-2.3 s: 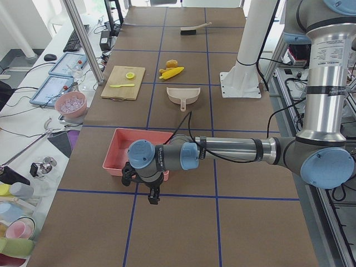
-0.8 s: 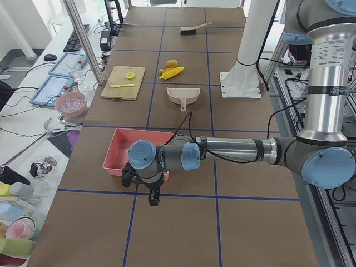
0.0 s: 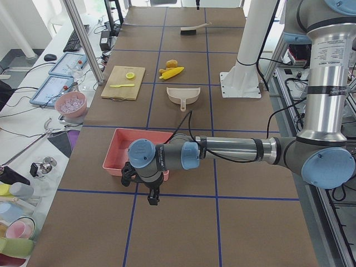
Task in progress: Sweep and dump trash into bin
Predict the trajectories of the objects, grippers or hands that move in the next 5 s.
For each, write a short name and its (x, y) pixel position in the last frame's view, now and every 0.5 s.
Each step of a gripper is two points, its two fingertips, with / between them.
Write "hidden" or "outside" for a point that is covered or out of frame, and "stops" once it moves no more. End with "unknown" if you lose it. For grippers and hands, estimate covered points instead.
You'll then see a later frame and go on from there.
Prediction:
hand brush with black bristles: (193, 29) (193, 29) (193, 29) (193, 29) (193, 29) (189, 25) (184, 20) (176, 14) (172, 10) (171, 7) (170, 10)
robot's left gripper: (157, 199)/(160, 179) (157, 196)/(161, 175) (152, 172)/(159, 154) (151, 140)/(165, 128) (156, 117)/(173, 113) (160, 100)/(176, 99) (167, 97)/(182, 96) (173, 99)/(187, 97) (182, 105)/(195, 102) (182, 107)/(195, 105) (181, 108)/(194, 107)
robot's right gripper: (199, 10)/(199, 6) (203, 17)/(202, 13) (204, 22)/(204, 18) (204, 27)/(203, 22) (205, 29)/(205, 26) (206, 28)/(206, 27) (198, 24)/(198, 23) (187, 18)/(188, 17) (185, 15)/(185, 14) stops

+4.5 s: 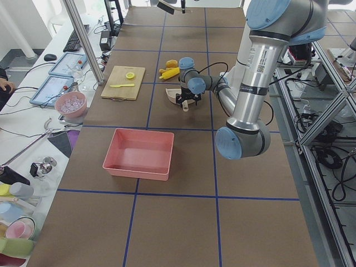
beige dustpan: (183, 97) (183, 97) (183, 97) (177, 96) (171, 92) (165, 88) (166, 87) (168, 86) stops
hand brush with black bristles: (171, 7) (170, 11) (171, 19) (173, 29) (173, 39) (174, 48) (174, 52) (175, 55) (176, 58) (178, 62) (177, 65)
robot's left gripper: (182, 106)/(195, 105) (181, 109)/(194, 107) (186, 107)/(191, 106) (181, 105)/(185, 104) (170, 101)/(175, 100) (166, 95)/(171, 94) (169, 93)/(174, 92) (170, 93)/(175, 92) (171, 93)/(175, 92) stops
robot's right gripper: (185, 14)/(185, 14) (185, 16)/(185, 16) (186, 22)/(186, 22) (187, 31)/(187, 31) (188, 40)/(188, 40) (186, 46)/(186, 46) (185, 55)/(185, 55) (185, 58)/(185, 58) (189, 59)/(189, 59) (194, 62)/(193, 61) (195, 65)/(194, 65)

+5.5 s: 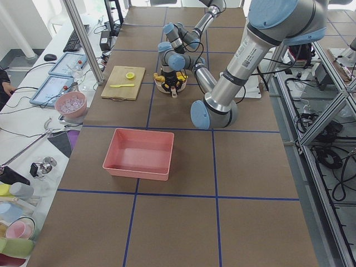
beige dustpan: (171, 86) (171, 86) (171, 85) (171, 84) (170, 83) (164, 76) (152, 88) (140, 101) (127, 115) (139, 133) (152, 144)
hand brush with black bristles: (176, 69) (174, 70) (169, 61) (163, 50) (157, 39) (154, 25) (163, 22) (174, 20) (184, 19) (188, 23) (190, 28)
yellow corn cob: (174, 79) (175, 80) (175, 80) (174, 80) (173, 79) (168, 74) (157, 85) (144, 97) (132, 109) (142, 128) (153, 139)
brown potato: hidden hidden hidden hidden hidden hidden hidden hidden (125, 105) (136, 119) (144, 130)
tan ginger root: (160, 77) (162, 80) (161, 79) (161, 77) (160, 75) (154, 69) (142, 82) (128, 97) (115, 112) (126, 134) (137, 148)
robot's left gripper: (172, 96)/(177, 95) (173, 96)/(177, 95) (173, 96)/(177, 96) (172, 96)/(177, 95) (171, 93)/(175, 92) (169, 90)/(174, 89) (159, 91)/(164, 89) (148, 105)/(152, 102) (148, 122)/(152, 118) (170, 139)/(172, 133) (181, 147)/(181, 141)
robot's right gripper: (191, 70)/(191, 70) (191, 73)/(190, 72) (190, 69)/(190, 69) (183, 55)/(184, 55) (170, 41)/(170, 41) (167, 31)/(167, 31) (175, 29)/(175, 28) (188, 20)/(188, 18) (199, 18)/(198, 17) (202, 22)/(201, 21) (204, 27)/(204, 26)

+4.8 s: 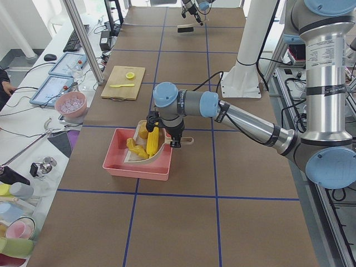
beige dustpan: (150, 145) (154, 143) (158, 142) (165, 143) (168, 144) (166, 145) (163, 147) (150, 133) (135, 115) (133, 101) (146, 89)
yellow corn cob: (152, 141) (153, 137) (155, 135) (160, 138) (159, 142) (146, 148) (133, 154) (130, 155) stops
brown potato: (144, 130) (143, 129) (144, 130) (149, 135) (148, 142) (135, 151) (122, 160) (119, 162) stops
tan ginger root: (136, 149) (138, 147) (141, 149) (147, 160) (152, 167) stops
robot's left gripper: (178, 146)/(180, 140) (179, 140)/(180, 134) (184, 134)/(184, 128) (194, 135)/(194, 129) (186, 132)/(185, 126) (181, 132)/(181, 126) (181, 134)/(181, 128) (175, 130)/(176, 123) (154, 121)/(158, 115) (153, 105)/(158, 101) (166, 94)/(171, 91)
robot's right gripper: (203, 26)/(203, 25) (204, 29)/(204, 28) (202, 32)/(202, 30) (201, 32)/(200, 27) (192, 22)/(192, 17) (185, 6)/(185, 0) (184, 6)/(183, 1) (183, 8)/(183, 3) (183, 5)/outside stops

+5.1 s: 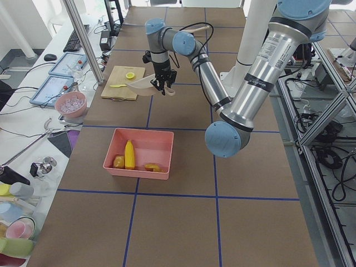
beige dustpan: (148, 87) (160, 90) (172, 94) (184, 97) (189, 100) (191, 102) stops
robot's left gripper: (169, 93)/(174, 91) (179, 97)/(185, 96) (188, 103)/(193, 102) (190, 109)/(195, 108) (193, 113)/(198, 112) (193, 116)/(198, 115) (189, 114)/(202, 113) (185, 108)/(199, 105) (166, 111)/(179, 103) (153, 134)/(162, 121) (164, 174)/(164, 155)

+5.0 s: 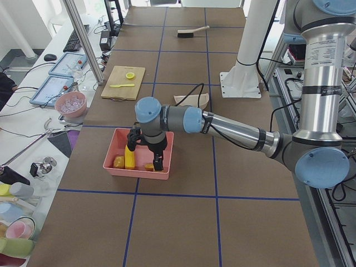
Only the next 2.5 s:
robot's left gripper: (162, 171)/(163, 153) (170, 188)/(168, 168) (169, 194)/(167, 174) (166, 199)/(165, 178) stops

